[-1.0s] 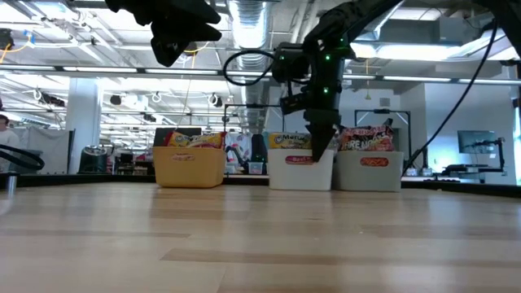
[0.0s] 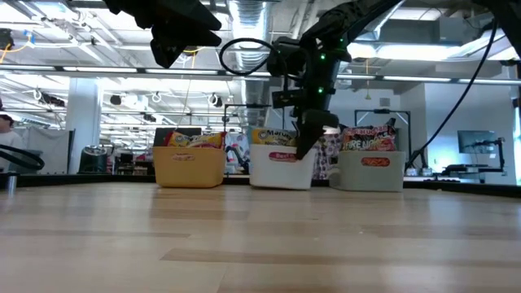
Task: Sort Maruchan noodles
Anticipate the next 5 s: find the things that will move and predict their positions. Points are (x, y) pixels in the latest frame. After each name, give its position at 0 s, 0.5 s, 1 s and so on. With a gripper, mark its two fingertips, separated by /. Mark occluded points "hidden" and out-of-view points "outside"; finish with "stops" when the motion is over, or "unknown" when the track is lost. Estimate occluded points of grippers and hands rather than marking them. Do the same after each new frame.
robot's left gripper: (221, 39)/(221, 28) (221, 40)/(220, 28) (218, 44)/(218, 32) outside outside (122, 14)/(107, 1) (103, 52)/(86, 41) (95, 58)/(77, 48) (111, 64)/(97, 59) (106, 94)/(92, 89) (105, 94)/(91, 91)
robot's right gripper: (298, 157)/(297, 157) (297, 157)/(296, 156) (299, 136)/(298, 135) (328, 84)/(327, 86) outside outside/(381, 1) (402, 33)/(394, 40) (407, 63)/(399, 71) (409, 86)/(402, 93) (414, 123)/(410, 128) (413, 123)/(408, 126)

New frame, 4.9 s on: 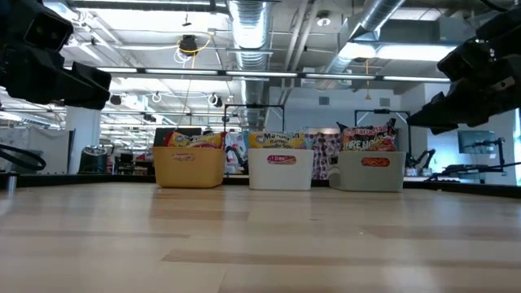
robot's left gripper: (105, 94)/(91, 91) (105, 94)/(91, 91) (116, 65)/(105, 60) (129, 67)/(122, 63) stops
robot's right gripper: (413, 123)/(408, 126) (414, 123)/(408, 126) (411, 84)/(406, 88) (408, 74)/(404, 78) stops

